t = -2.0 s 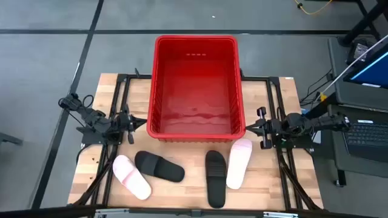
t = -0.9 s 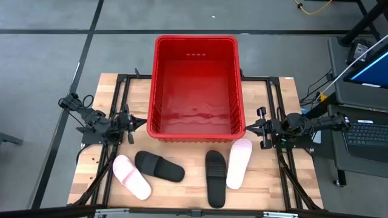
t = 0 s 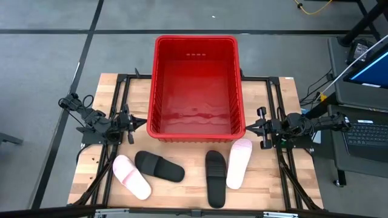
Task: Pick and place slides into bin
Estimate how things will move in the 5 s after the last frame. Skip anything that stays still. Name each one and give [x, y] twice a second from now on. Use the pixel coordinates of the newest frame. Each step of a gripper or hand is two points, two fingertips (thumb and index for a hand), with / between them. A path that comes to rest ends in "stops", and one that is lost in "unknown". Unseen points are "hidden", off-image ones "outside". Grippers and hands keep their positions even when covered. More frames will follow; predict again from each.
robot's left gripper: [147, 121]/[147, 121] [147, 121]/[147, 121] [147, 121]/[147, 121] [147, 120]/[147, 120] [146, 115]/[146, 115] [142, 105]/[142, 106] [141, 112]/[141, 112] [143, 114]/[143, 114] [155, 125]/[155, 125] [165, 142]/[165, 143] [170, 147]/[170, 147]
robot's right gripper: [245, 128]/[245, 127] [246, 128]/[246, 127] [249, 125]/[249, 124] [249, 125]/[249, 124] [248, 126]/[247, 125] [247, 124]/[247, 124] [250, 124]/[250, 124] [251, 121]/[251, 121] [255, 129]/[255, 129] [265, 147]/[265, 147] [275, 164]/[275, 164]

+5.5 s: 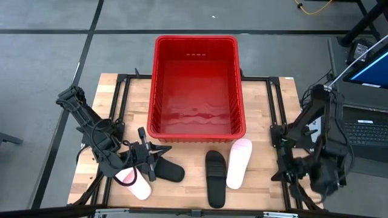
robot's right gripper: [272, 181]/[272, 181] [261, 189]/[261, 189] [248, 192]/[249, 190] [238, 185]/[242, 181] [241, 183]/[247, 179] [249, 181]/[253, 176] [243, 174]/[247, 170] [243, 174]/[247, 171] [242, 173]/[247, 170] [239, 174]/[244, 171] [236, 176]/[240, 173]

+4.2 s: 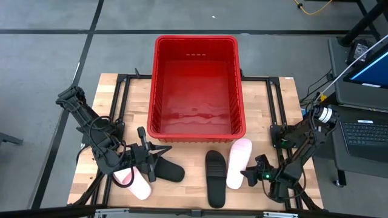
pink slide sandal: [239, 163] [239, 164] [239, 164] [239, 165] [241, 168] [242, 171] [243, 167] [239, 151] [228, 132] [219, 116] [214, 105]
robot's left gripper: [171, 147]/[171, 147] [171, 147]/[171, 147] [171, 147]/[171, 147] [171, 147]/[171, 147] [171, 147]/[171, 147] [172, 152]/[172, 152] [172, 152]/[172, 152] [172, 152]/[172, 152] [171, 149]/[171, 149] [170, 142]/[170, 142] [174, 126]/[174, 126]
robot's right gripper: [240, 172]/[245, 169] [237, 176]/[241, 173] [237, 176]/[240, 174] [237, 178]/[238, 177] [237, 183]/[239, 182] [239, 182]/[241, 181] [241, 189]/[242, 187] [235, 165]/[237, 162] [227, 147]/[229, 144] [226, 127]/[228, 124] [226, 103]/[227, 100]

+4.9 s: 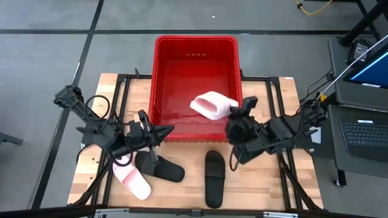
pink slide sandal: [214, 105] [213, 101] [212, 97] [211, 92] [208, 89] [206, 87] [203, 84] [201, 90] [199, 92] stops
robot's left gripper: [174, 127]/[174, 127] [173, 123]/[174, 126] [172, 111]/[175, 118] [172, 104]/[176, 110] [174, 95]/[177, 100] [177, 91]/[179, 95] [175, 94]/[177, 99] [179, 94]/[181, 99] [180, 96]/[181, 101] [183, 94]/[183, 98] [184, 96]/[184, 96]
robot's right gripper: [226, 109]/[227, 106] [228, 90]/[228, 87] [226, 93]/[227, 90] [226, 89]/[226, 86] [219, 82]/[218, 80] [218, 82]/[218, 79] [218, 82]/[217, 80] [214, 87]/[213, 85] [213, 87]/[212, 85] [212, 90]/[211, 88] [211, 90]/[210, 88]

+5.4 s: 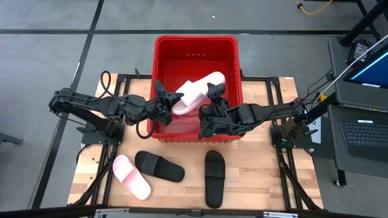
pink slide sandal: [198, 93] [195, 86] [194, 80] [194, 66] [194, 54] [195, 52] [196, 54] [198, 57] [200, 59] [200, 62] [199, 64]
human hand: outside outside outside outside [134, 212]/[140, 208] [141, 194]/[147, 188] [148, 187]/[154, 181] [152, 183]/[158, 178] [156, 181]/[162, 175] [159, 180]/[165, 174] [159, 180]/[165, 175]
robot's left gripper: [183, 94]/[183, 94] [181, 87]/[181, 87] [181, 81]/[181, 81] [180, 65]/[180, 65] [185, 54]/[185, 55] [184, 51]/[184, 51] [188, 53]/[188, 53] [188, 54]/[188, 54] [190, 58]/[190, 58] [191, 60]/[191, 60] [191, 64]/[190, 64]
robot's right gripper: [209, 93]/[208, 84] [208, 98]/[209, 88] [206, 98]/[208, 96] [206, 85]/[207, 85] [200, 76]/[200, 76] [199, 70]/[199, 70] stops

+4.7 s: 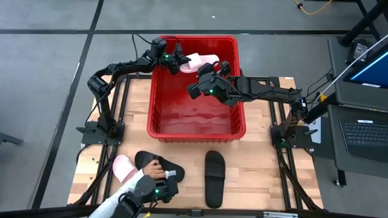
pink slide sandal: [199, 63] [198, 65] [197, 68] [196, 68] [196, 69] [195, 70] [194, 70] [193, 70] [192, 69] stops
human hand: [159, 180]/[166, 174] [159, 180]/[165, 175] [158, 181]/[164, 176] [157, 181]/[163, 176] [157, 181]/[163, 177] [157, 182]/[163, 178] [155, 183]/[162, 178] [153, 184]/[159, 178] [151, 184]/[157, 177] [151, 184]/[157, 177] [145, 188]/[151, 180]
robot's left gripper: [191, 61]/[191, 62] [190, 65]/[190, 65] [188, 68]/[188, 68] [188, 67]/[188, 67] [188, 66]/[187, 68] [186, 68]/[186, 70] [186, 72]/[185, 74] [183, 68]/[182, 70] [181, 66]/[180, 68] [181, 64]/[179, 66] [181, 58]/[181, 59]

